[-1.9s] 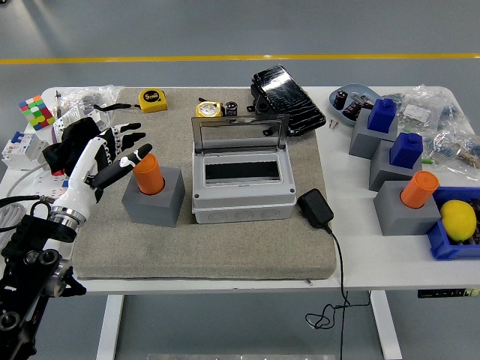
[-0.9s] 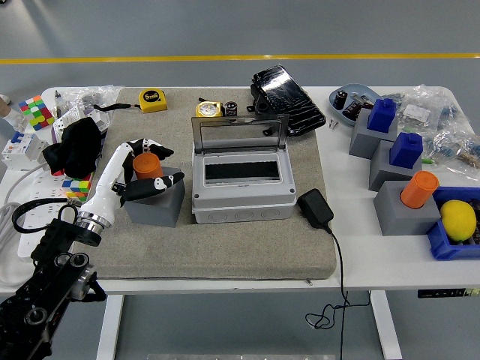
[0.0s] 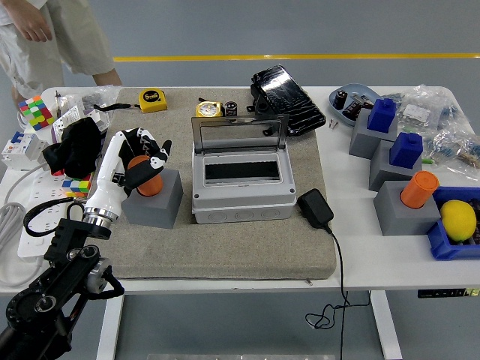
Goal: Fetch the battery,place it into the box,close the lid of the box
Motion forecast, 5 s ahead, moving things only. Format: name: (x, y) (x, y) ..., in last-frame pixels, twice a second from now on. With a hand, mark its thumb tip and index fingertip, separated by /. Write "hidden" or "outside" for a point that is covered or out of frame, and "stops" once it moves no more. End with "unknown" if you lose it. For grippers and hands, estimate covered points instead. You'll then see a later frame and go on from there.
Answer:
black and white robot hand: (169, 142)/(159, 151) (174, 139)/(163, 148) (177, 140)/(161, 148) (179, 140)/(161, 148) (178, 143)/(159, 151) (179, 148)/(159, 154) (185, 155)/(167, 136) (185, 157)/(169, 126) (177, 155)/(163, 125) (173, 156)/(162, 130) (177, 163)/(164, 140)
human hand on the left: (51, 38)/(45, 40) (62, 46)/(60, 58) (102, 65)/(101, 73) (138, 56)/(134, 60) (145, 47)/(142, 51) (144, 49)/(143, 54) (144, 49)/(143, 54) (145, 49)/(144, 54) (147, 49)/(145, 54) (146, 48)/(144, 52) (143, 47)/(142, 52)
human hand on the right: outside outside (250, 41)/(254, 51) (257, 81)/(259, 90) (233, 111)/(236, 123) (231, 115)/(239, 137) (231, 116)/(239, 139) stops

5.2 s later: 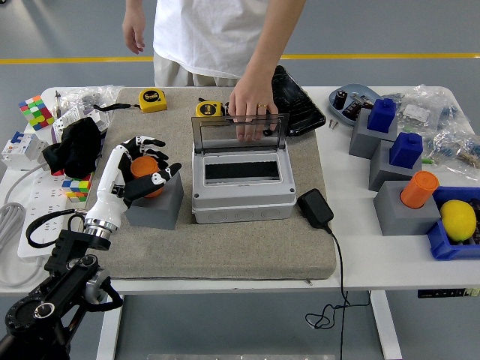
orange cylindrical battery: (148, 177) (145, 175) (152, 170) (196, 156) (239, 168) (246, 171) (238, 173) (238, 173) (238, 173) (242, 172) (256, 170)
black and white robot hand: (179, 165)/(164, 144) (175, 155)/(159, 147) (180, 142)/(166, 148) (239, 149)/(224, 144) (280, 179)/(273, 144) (288, 187)/(288, 146) (290, 185)/(297, 139) (280, 160)/(277, 118) (248, 172)/(239, 140) (246, 189)/(237, 159) (284, 185)/(276, 158)

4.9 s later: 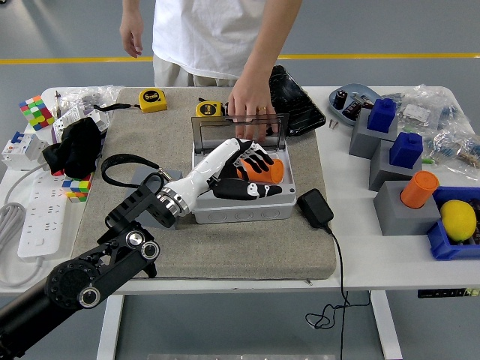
orange cylindrical battery: (260, 171) (243, 169) (249, 169) stops
transparent box lid: (240, 133) (240, 133) (240, 133) (239, 132) (240, 140) (242, 164) stops
black and white robot hand: (281, 190)/(272, 162) (287, 164)/(278, 136) (255, 129)/(245, 89) (246, 139)/(235, 98) (251, 153)/(241, 117) (254, 171)/(244, 144) (223, 134)/(214, 110) (137, 103)/(126, 84) (108, 106)/(94, 85) (97, 108)/(82, 87) (102, 119)/(89, 99)
human hand on the left: (141, 50)/(139, 55) (141, 51)/(138, 56) (141, 50)/(139, 55) (140, 51)/(138, 56) (141, 52)/(138, 58) (142, 50)/(140, 55) (119, 34)/(116, 39) (31, 2)/(23, 4) outside outside outside
human hand on the right: (231, 116)/(239, 140) (231, 116)/(239, 140) (229, 116)/(237, 140) (228, 116)/(234, 141) (227, 115)/(235, 141) (227, 115)/(234, 142) (187, 103)/(198, 129) (49, 66)/(55, 73) outside outside outside

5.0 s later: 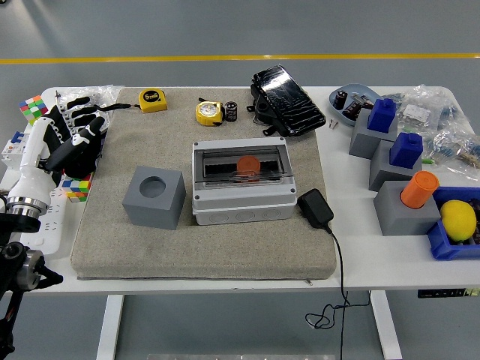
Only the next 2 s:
black and white robot hand: (102, 119)/(89, 99) (106, 130)/(93, 110) (107, 139)/(94, 119) (108, 130)/(96, 110) (103, 124)/(91, 105)

